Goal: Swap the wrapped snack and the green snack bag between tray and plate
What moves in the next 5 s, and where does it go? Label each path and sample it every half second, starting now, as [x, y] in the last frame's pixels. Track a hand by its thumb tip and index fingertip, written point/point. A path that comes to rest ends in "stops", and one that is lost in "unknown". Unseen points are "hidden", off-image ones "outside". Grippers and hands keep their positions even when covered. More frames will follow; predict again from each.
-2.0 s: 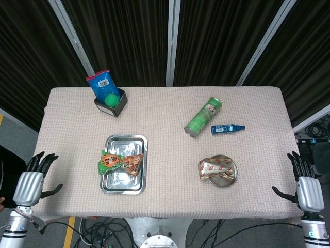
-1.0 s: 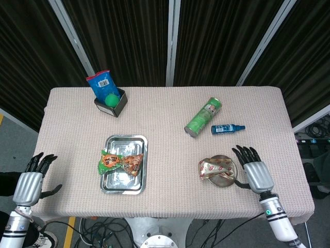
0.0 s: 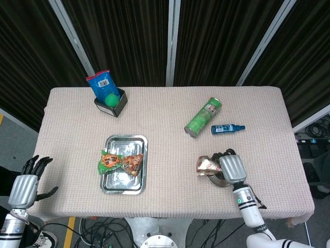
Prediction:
gold and red wrapped snack: [213, 166] [183, 152] [168, 151] [165, 152] stops
green and orange snack bag: [120, 163] [120, 163] [120, 163] [120, 163] [120, 163] [121, 164] [123, 161] [140, 165] [171, 176] [177, 181] [177, 181]
left robot hand: [58, 188]/[53, 159] [57, 188]/[52, 159] [58, 188]/[54, 160] [78, 188]/[78, 159] [105, 186]/[113, 156] [118, 177]/[124, 155] [120, 170]/[124, 156] [134, 175]/[139, 162] [165, 185]/[172, 169] [168, 188]/[180, 164] [159, 171]/[167, 142]
right robot hand: [215, 174]/[212, 158] [186, 160]/[182, 143] [173, 158]/[165, 132] [204, 148]/[205, 113] [257, 146]/[275, 108] [279, 155]/[303, 118] [280, 158]/[305, 122] [284, 157]/[309, 121] [293, 155]/[321, 122] stops

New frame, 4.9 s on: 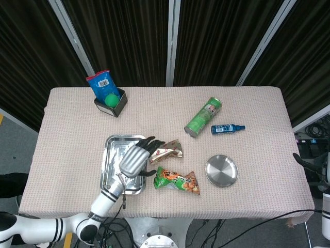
gold and red wrapped snack: [165, 152] [165, 152] [166, 151] [163, 147] [139, 146] [126, 151] stops
green and orange snack bag: [177, 181] [177, 181] [177, 181] [177, 181] [177, 181] [177, 181] [177, 181] [177, 181] [177, 181] [184, 175] [206, 167]
left robot hand: [156, 171]/[165, 142] [170, 171]/[176, 143] [169, 161]/[174, 142] [165, 155]/[169, 140] [141, 155]/[144, 139] [116, 156]/[118, 133] [80, 172]/[77, 143] [59, 182]/[52, 152] [51, 184]/[43, 154] [50, 184]/[42, 154] [52, 183]/[45, 153]
right robot hand: [293, 153]/[321, 121] [296, 155]/[324, 122] [294, 156]/[322, 123] [293, 156]/[321, 122] [287, 156]/[314, 120] [275, 158]/[297, 121] [234, 176]/[236, 138] [191, 190]/[182, 155] [174, 186]/[168, 158] [182, 179]/[179, 166] [206, 172]/[202, 157]

